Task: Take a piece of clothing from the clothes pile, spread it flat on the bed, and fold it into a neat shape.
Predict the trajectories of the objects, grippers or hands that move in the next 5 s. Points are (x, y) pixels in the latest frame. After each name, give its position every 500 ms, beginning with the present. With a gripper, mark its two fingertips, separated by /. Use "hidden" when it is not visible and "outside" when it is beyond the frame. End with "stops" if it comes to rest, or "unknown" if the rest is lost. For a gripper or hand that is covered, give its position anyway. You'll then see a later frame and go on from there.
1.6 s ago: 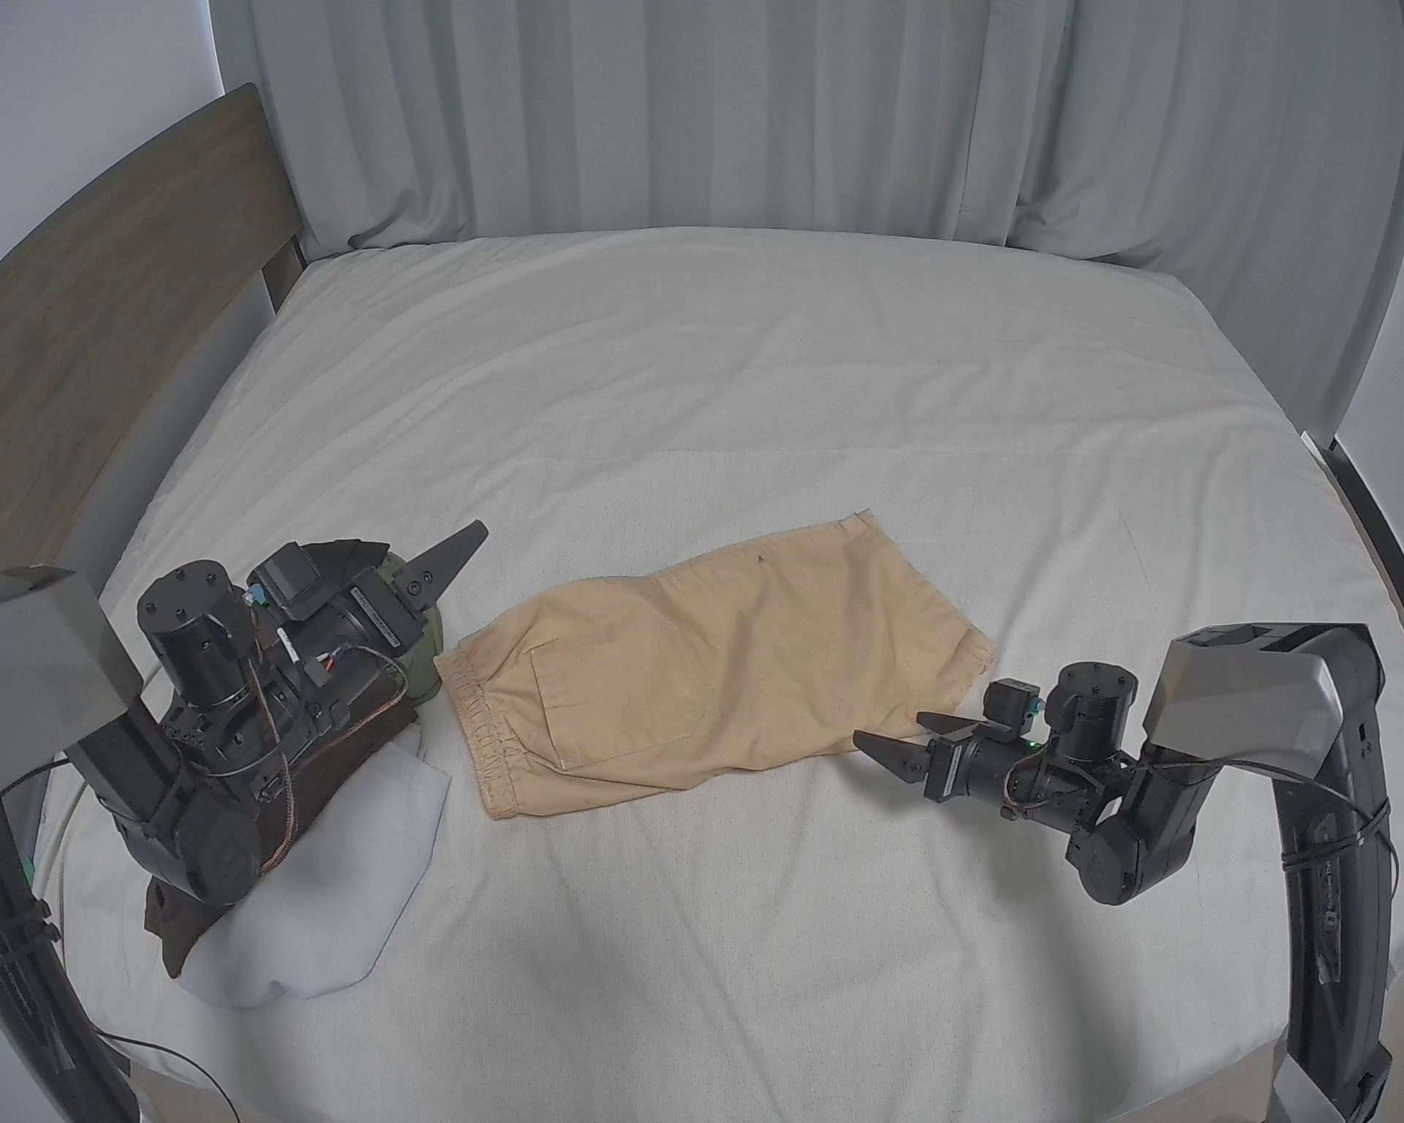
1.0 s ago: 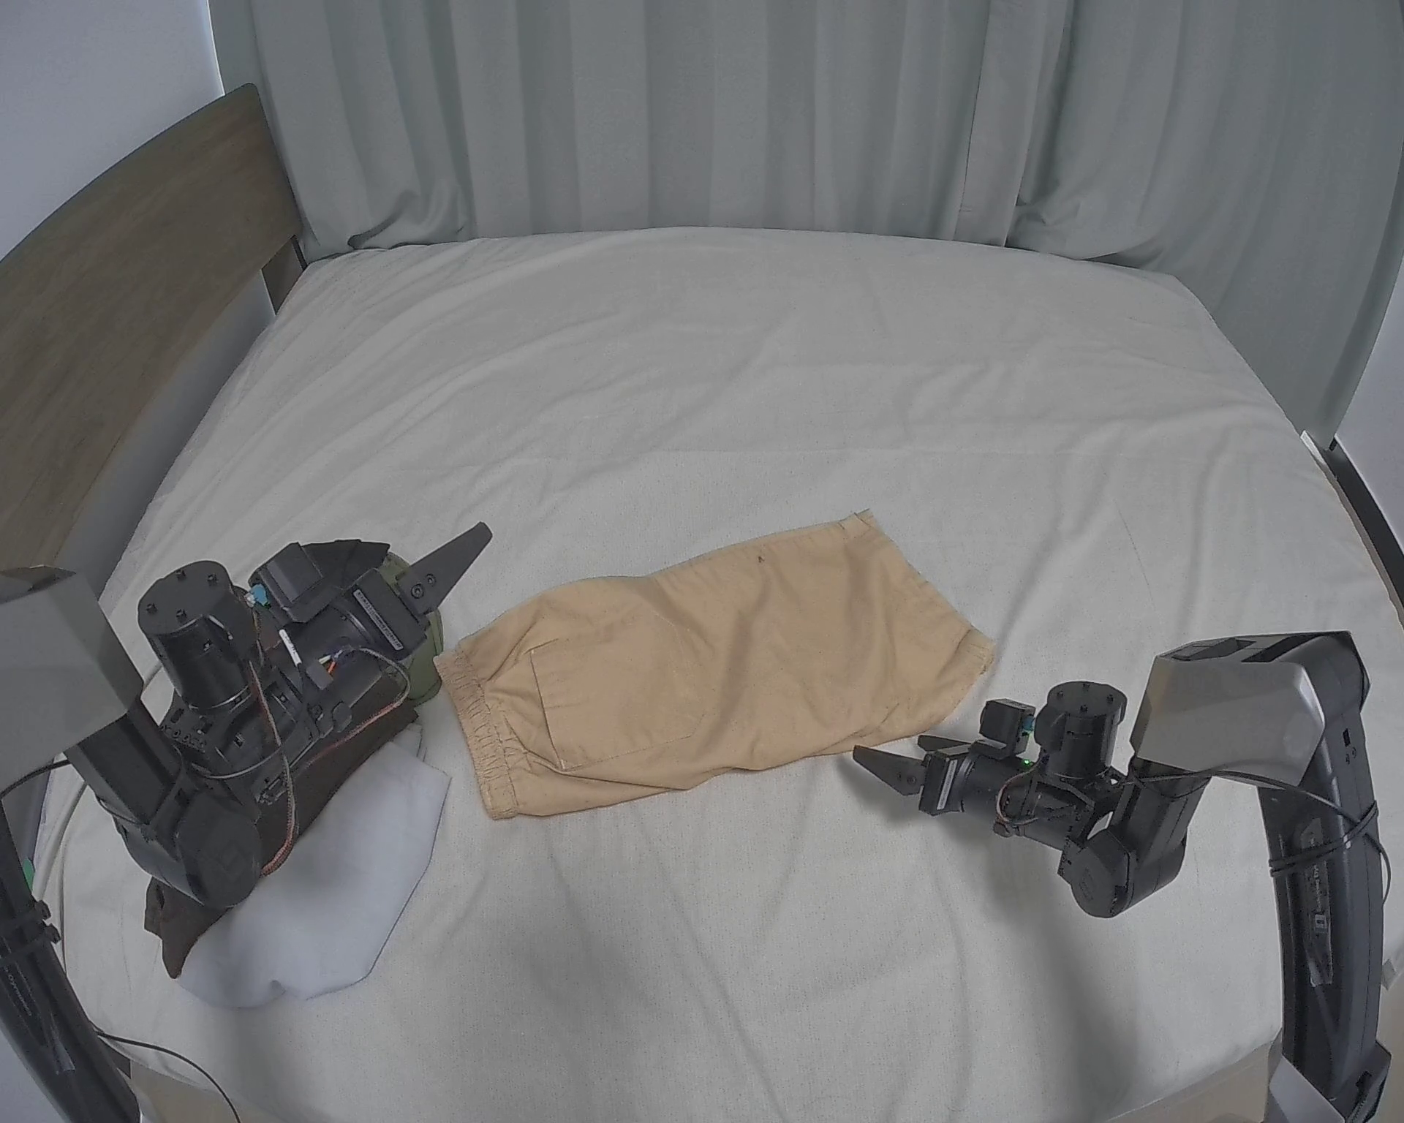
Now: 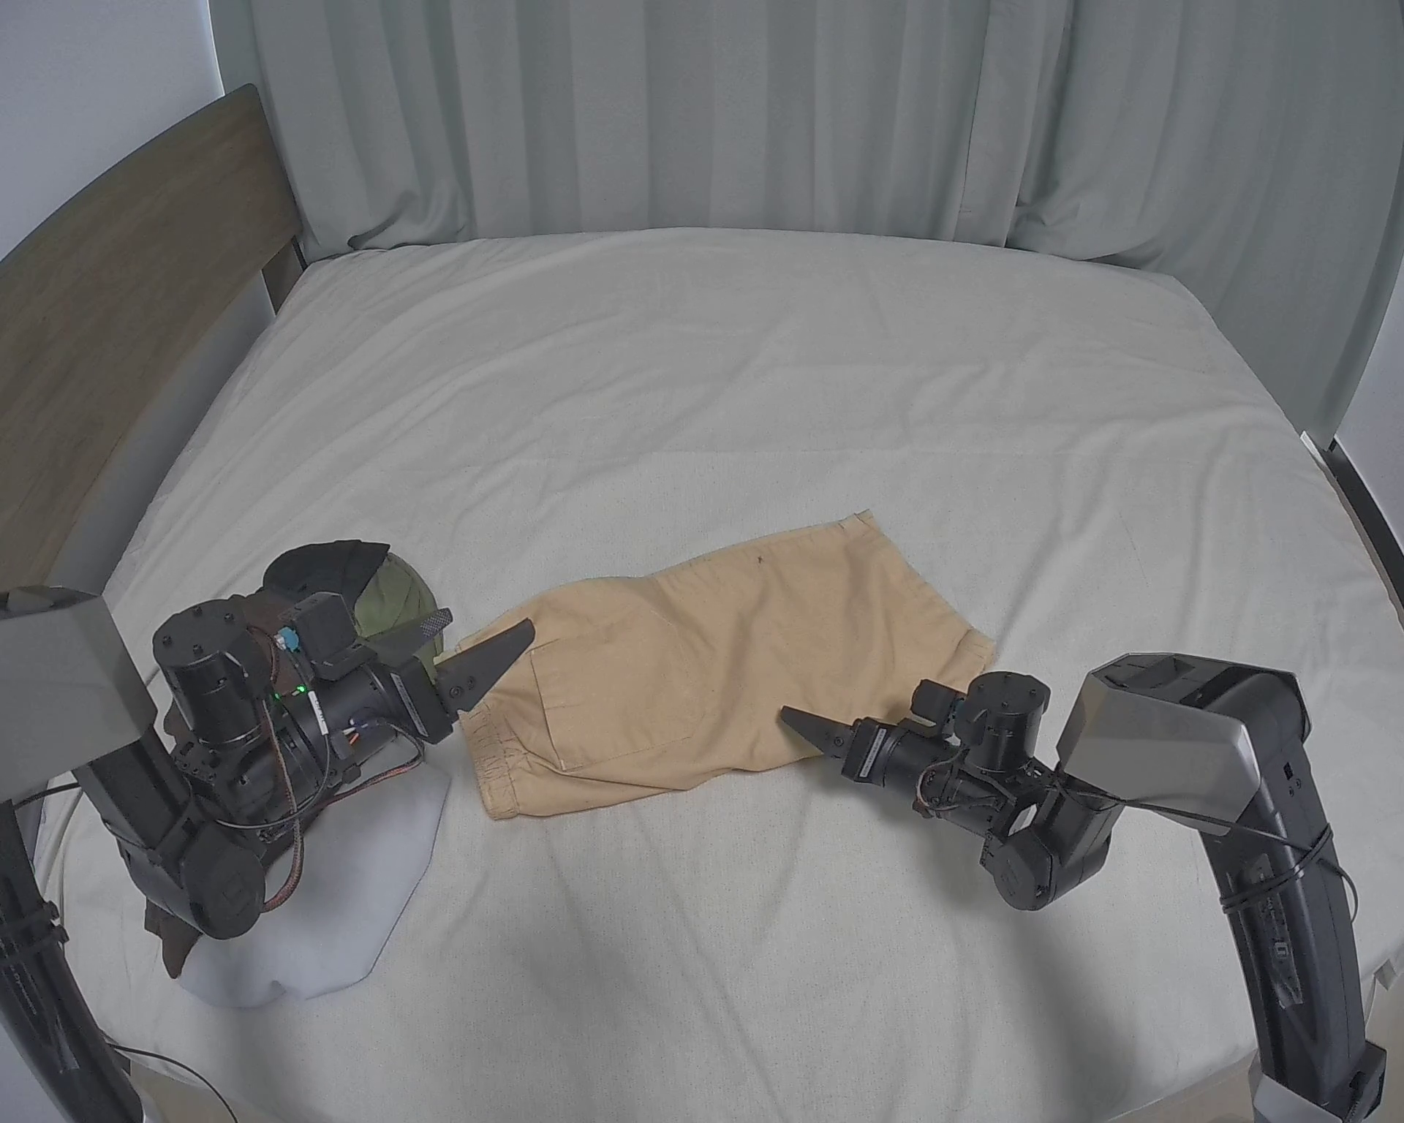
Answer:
khaki shorts: (720, 667) (722, 669) (725, 670) (734, 681) (758, 714) (772, 752) (770, 761) stops
robot's left gripper: (451, 618)/(529, 632) (452, 619)/(530, 633) (453, 617)/(529, 629) (449, 623)/(525, 626) (451, 630)/(526, 634) (455, 640)/(529, 648) (454, 633)/(528, 640) (454, 632)/(528, 640) (457, 641)/(531, 650) (463, 658)/(538, 668) (475, 682)/(550, 693)
robot's right gripper: (786, 712)/(843, 723) (813, 714)/(821, 716) (820, 720)/(824, 721) (833, 733)/(837, 733) (858, 780)/(863, 781) (874, 836)/(878, 837) (873, 854)/(878, 854) (840, 902)/(917, 897) (827, 902)/(900, 883) (844, 792)/(901, 773) (881, 726)/(929, 707)

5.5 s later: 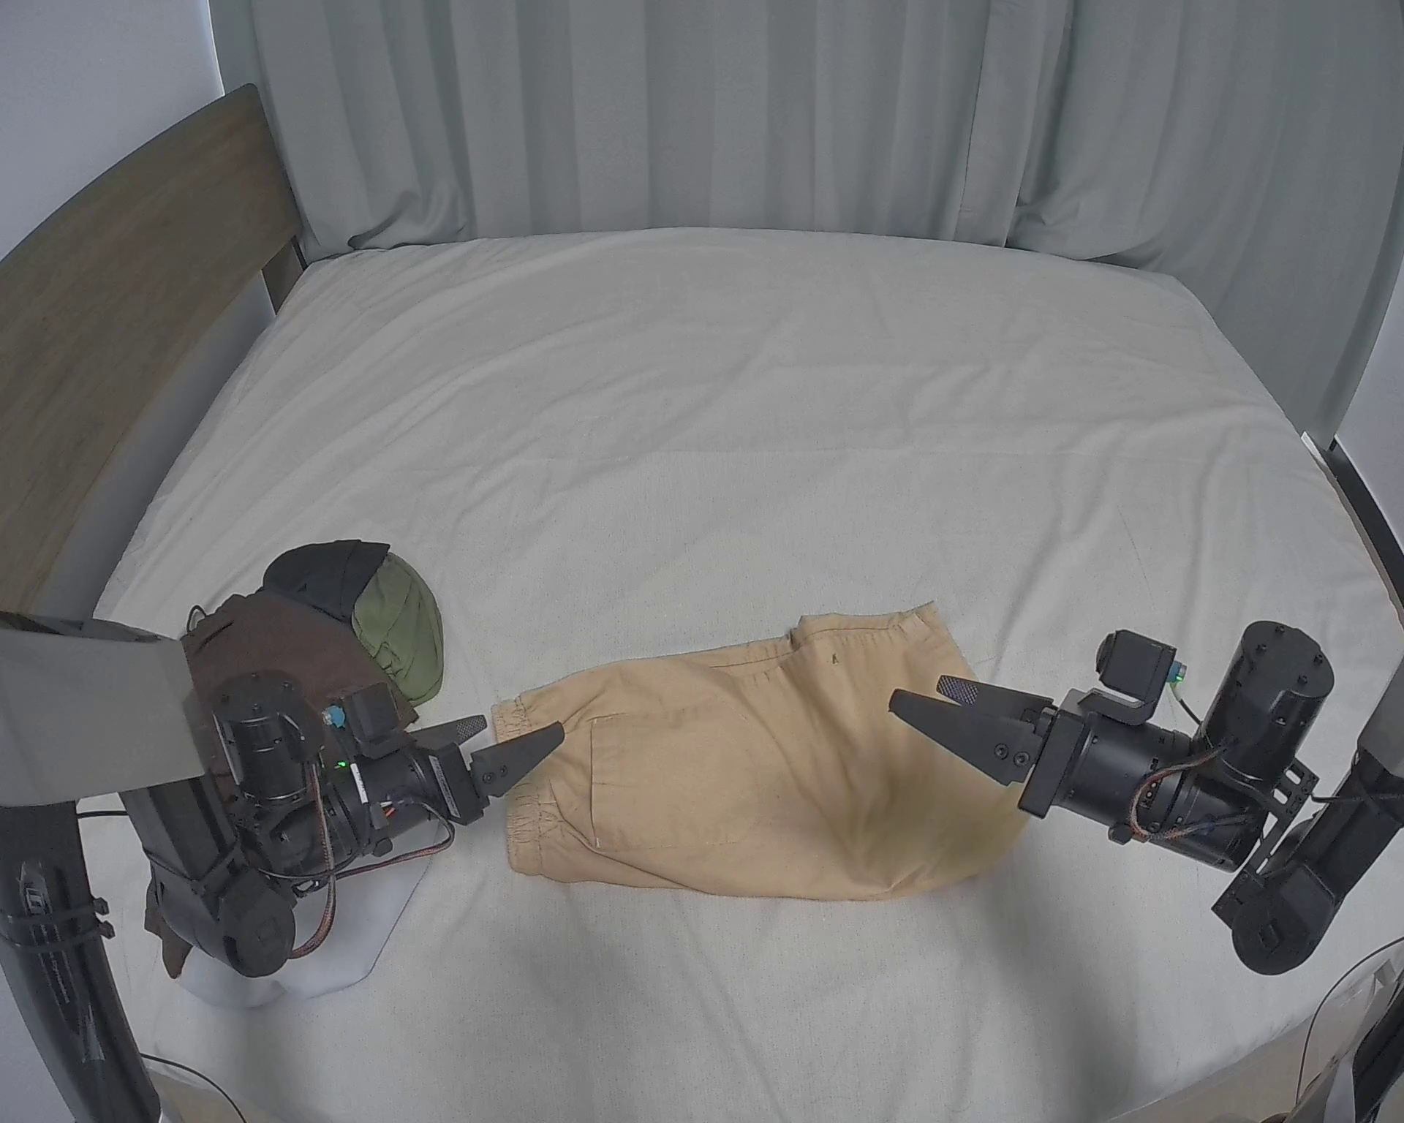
robot's left gripper: (486, 723)/(560, 733) (491, 764)/(563, 772) (494, 789)/(563, 794) (497, 796)/(561, 786) (511, 804)/(574, 792) (521, 794)/(582, 772) (525, 792)/(587, 771) (550, 784)/(557, 781) (539, 774)/(546, 771) (523, 777)/(530, 773) (502, 776)/(508, 774)
robot's right gripper: (898, 695)/(943, 679) (899, 696)/(945, 680) (897, 702)/(944, 686) (891, 713)/(939, 696) (886, 720)/(934, 703) (883, 723)/(932, 706) (882, 724)/(931, 706) (882, 725)/(931, 708) (881, 729)/(931, 712) stops

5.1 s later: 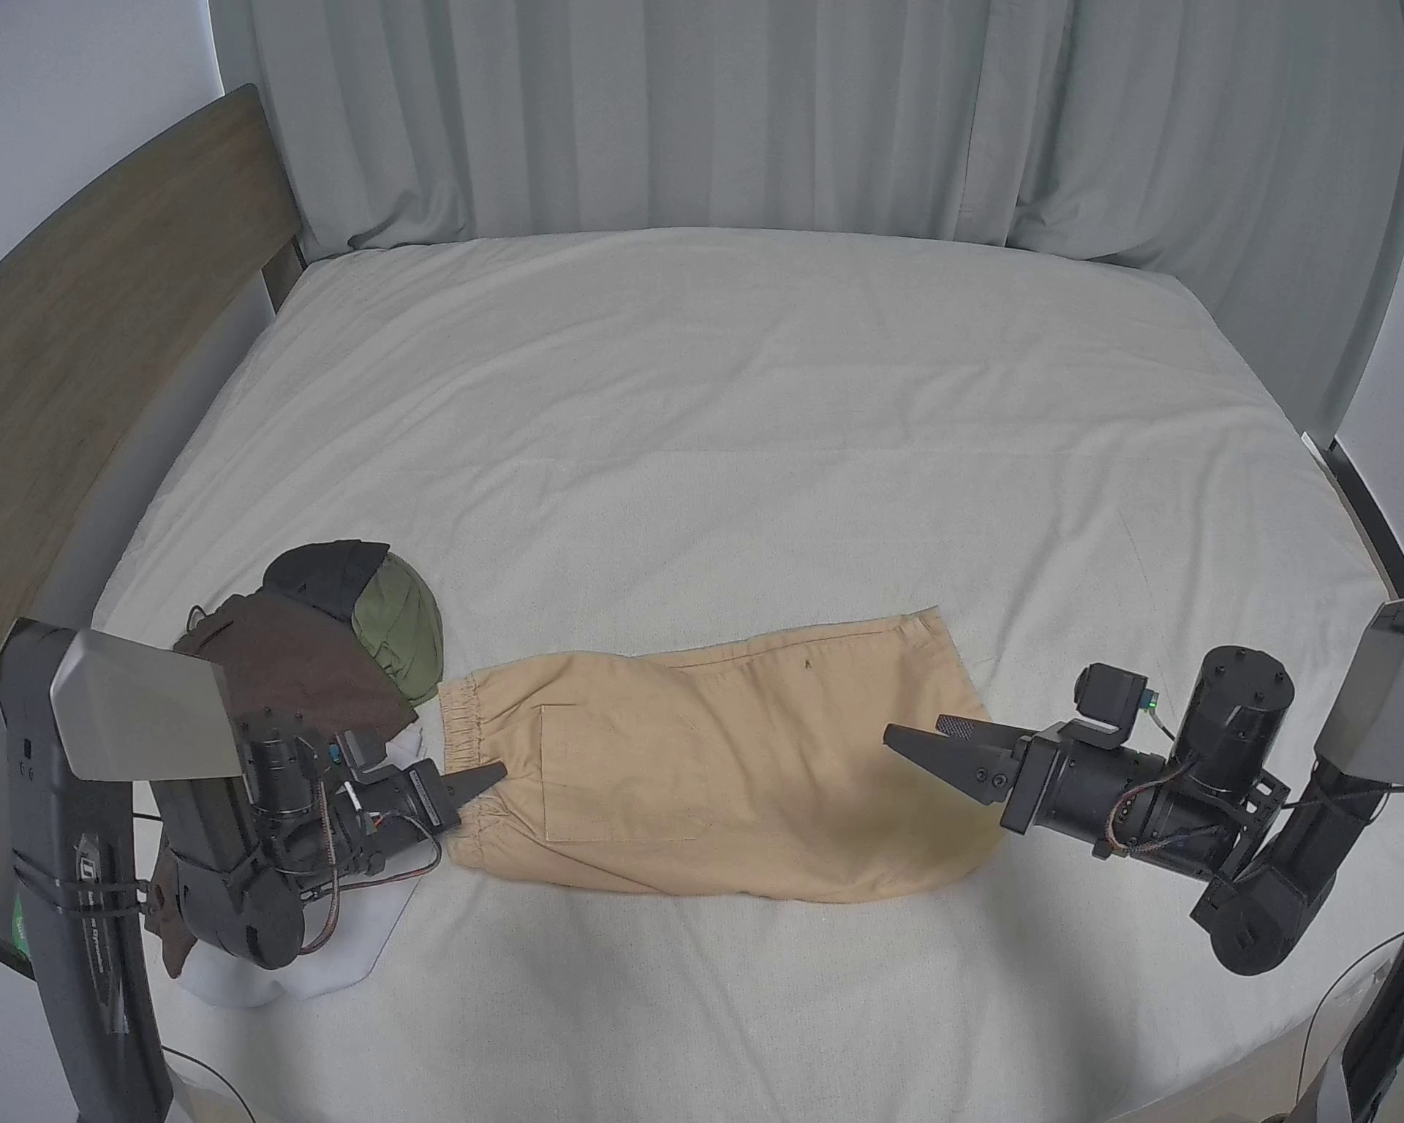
khaki shorts: (746, 763) (735, 765) (720, 768) (680, 776) (680, 776) (689, 778) (705, 779) (727, 776) (749, 773) (772, 770) (794, 773)
robot's left gripper: (496, 774)/(503, 771) (484, 766)/(490, 762) (466, 765)/(471, 762) (427, 752)/(431, 750) (433, 743)/(437, 741) (457, 746)/(461, 744) (504, 737)/(509, 734) (548, 706)/(554, 701) (599, 680)/(604, 675) (670, 687)/(676, 682) (740, 707)/(746, 701)
robot's right gripper: (890, 729)/(941, 717) (893, 729)/(943, 718) (892, 729)/(943, 718) (893, 728)/(944, 717) (893, 727)/(943, 715) (893, 726)/(944, 714) (894, 723)/(944, 712) (895, 719)/(945, 708) (896, 707)/(945, 696) (933, 625)/(979, 623) (959, 576)/(1001, 581)

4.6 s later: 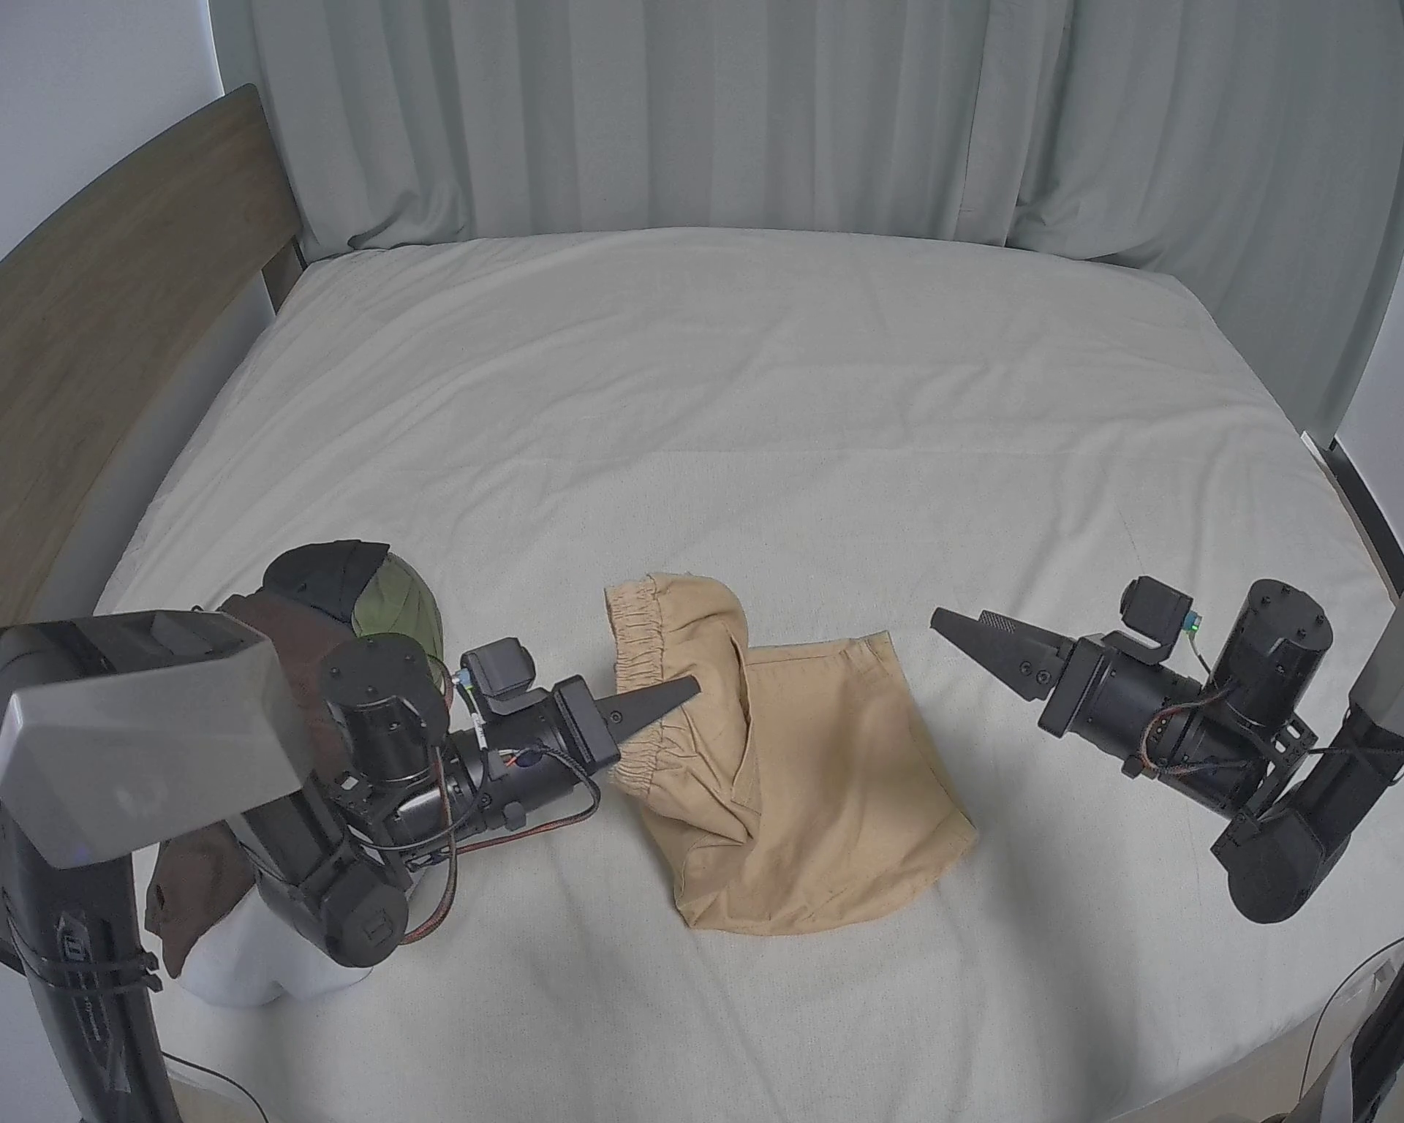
khaki shorts: (777, 770) (798, 774) (805, 783) (805, 785) (810, 784) (815, 784) (820, 783) stops
robot's left gripper: (687, 693)/(693, 688) (748, 710)/(754, 705) (790, 735)/(797, 731) (795, 735)/(805, 729) (769, 752)/(830, 725) (687, 709)/(756, 694) (562, 661)/(651, 714) (483, 651)/(566, 722) (488, 669)/(569, 737) (493, 680)/(574, 749) (494, 682)/(574, 750)
robot's right gripper: (939, 613)/(984, 613) (960, 572)/(1003, 577) (961, 568)/(1004, 574) (961, 566)/(1004, 572) (958, 576)/(1000, 581) (917, 673)/(967, 675) (894, 734)/(951, 738) (866, 787)/(930, 790) (863, 841)/(929, 842) (862, 737)/(928, 748) (876, 719)/(941, 734)

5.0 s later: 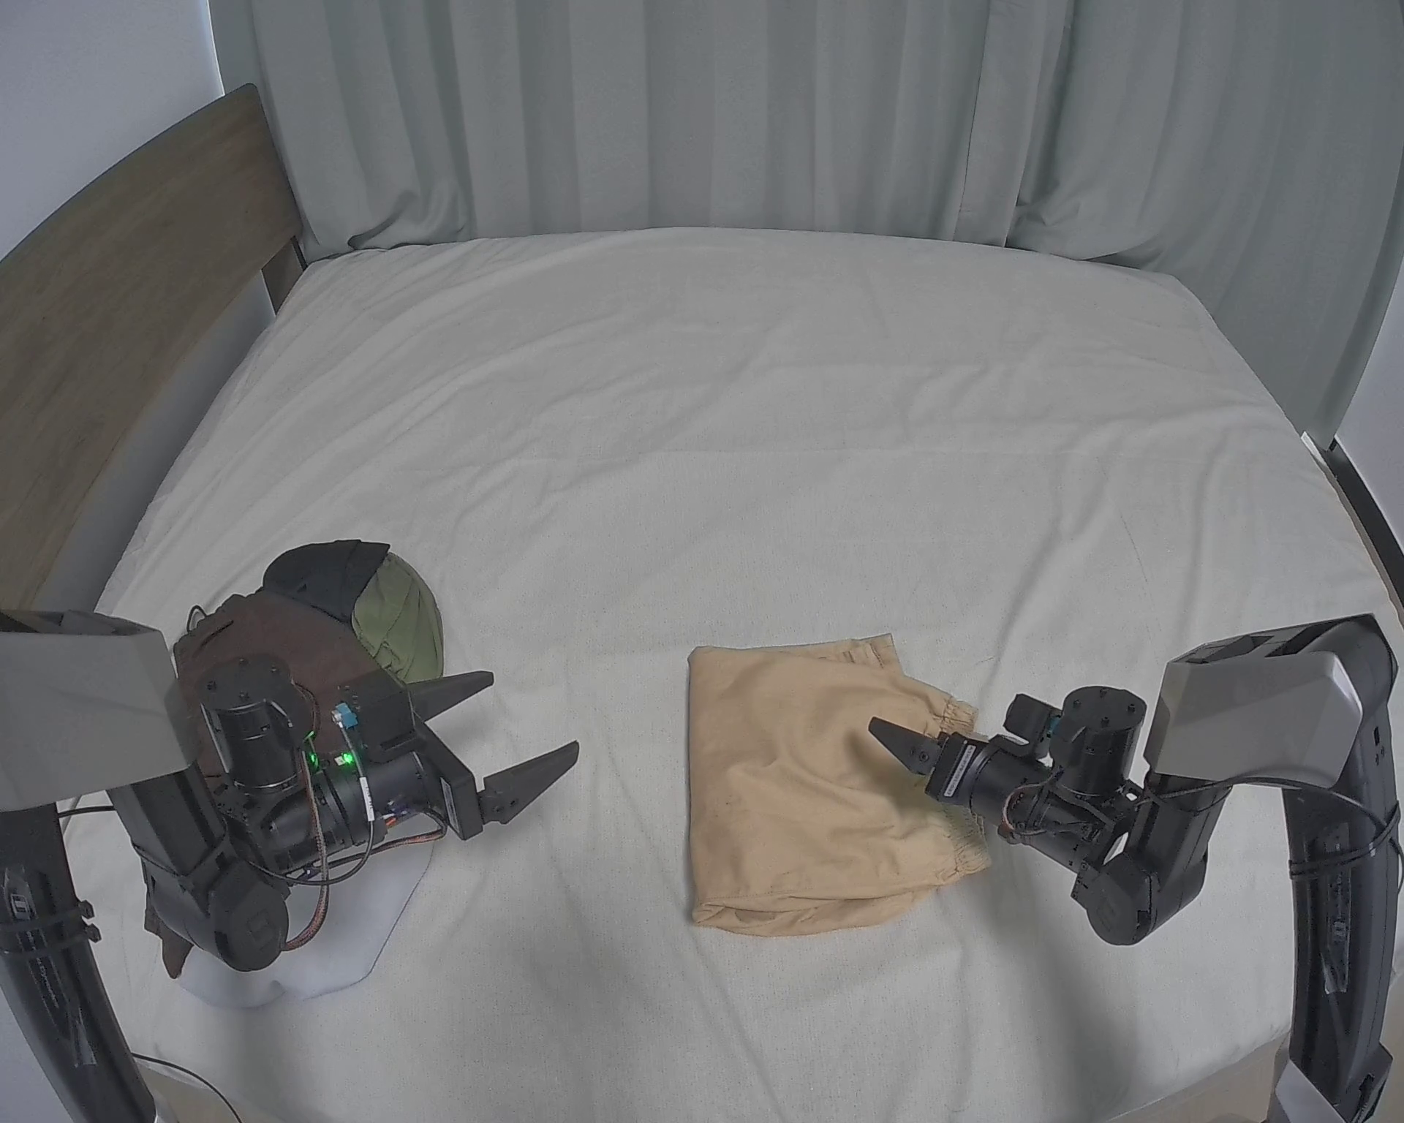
khaki shorts: (827, 785) (827, 785) (827, 785) (827, 785) (827, 785) (827, 785) (827, 785) (828, 784) (827, 778) (823, 770) (827, 750)
robot's right gripper: (876, 719)/(941, 734) (876, 723)/(941, 738) (898, 795)/(967, 787) (925, 838)/(995, 826) (913, 857)/(982, 846) (895, 858)/(964, 850) (885, 849)/(953, 844) (917, 848)/(924, 847) (916, 844)/(924, 844) (911, 803)/(919, 802) (909, 755)/(916, 754)

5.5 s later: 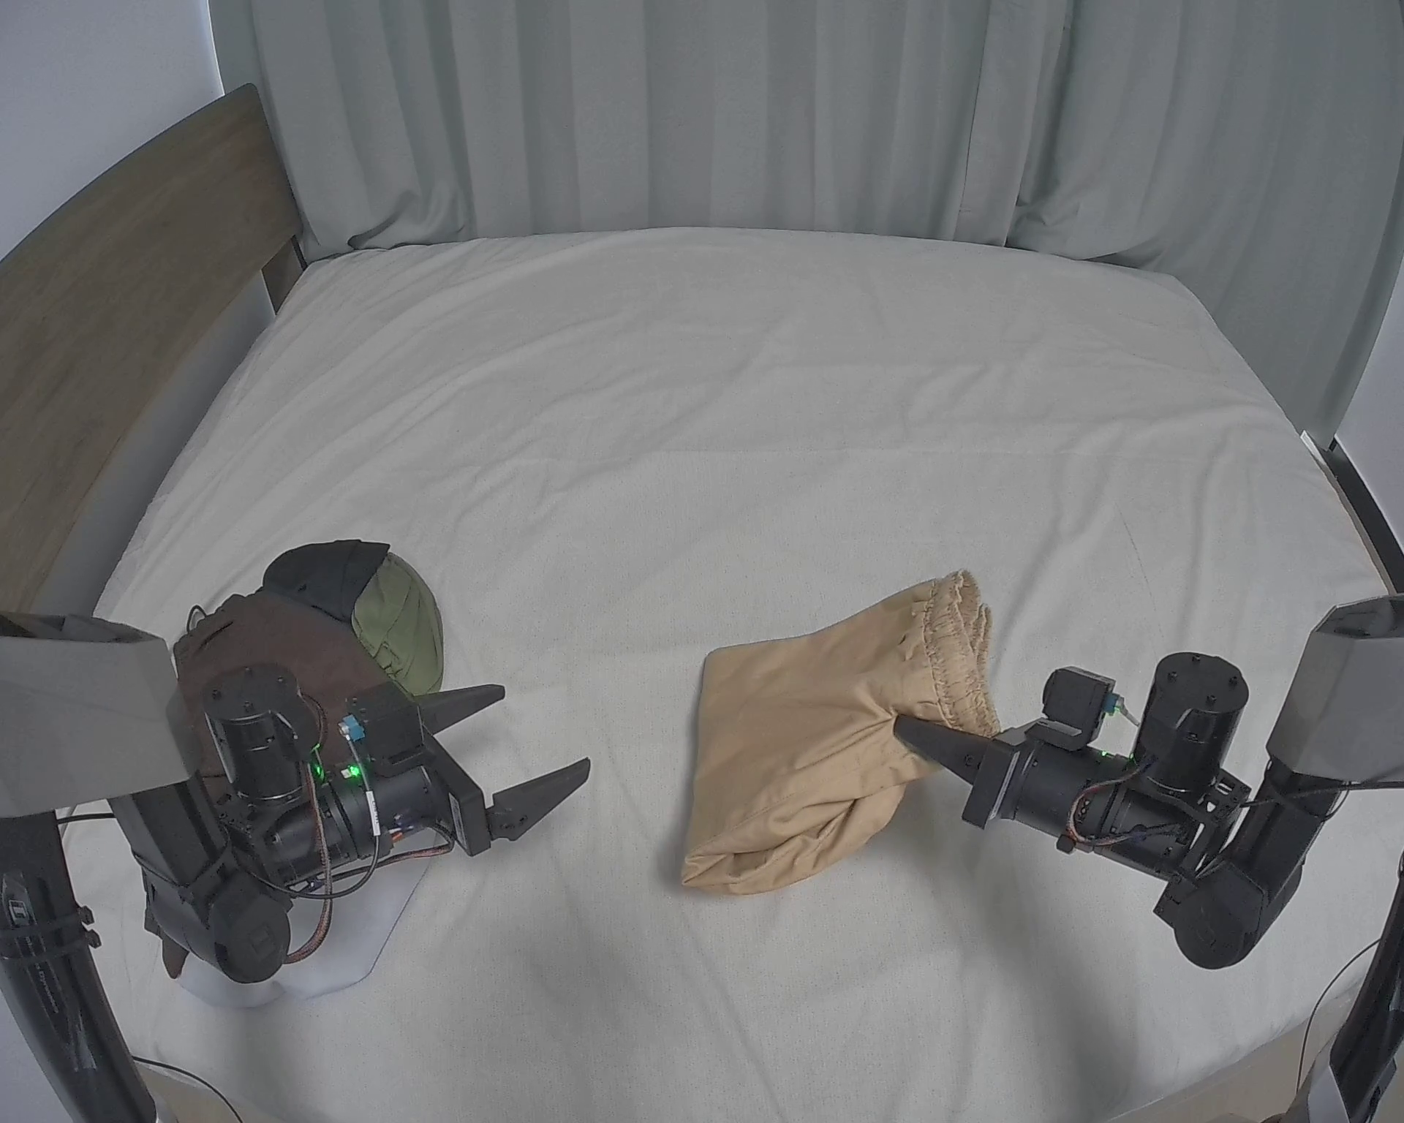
khaki shorts: (831, 730) (817, 677) (803, 623) (777, 568) (763, 524) (759, 507) (755, 490) (752, 500) (748, 549) (745, 585) (748, 594)
robot's right gripper: (900, 718)/(908, 716) (887, 640)/(894, 638) (859, 570)/(865, 570) (831, 511)/(838, 512) (811, 465)/(817, 467) (793, 409)/(799, 412) (789, 400)/(795, 403) (787, 456)/(793, 460) (789, 518)/(796, 521) (803, 594)/(809, 596) (811, 633)/(818, 634)

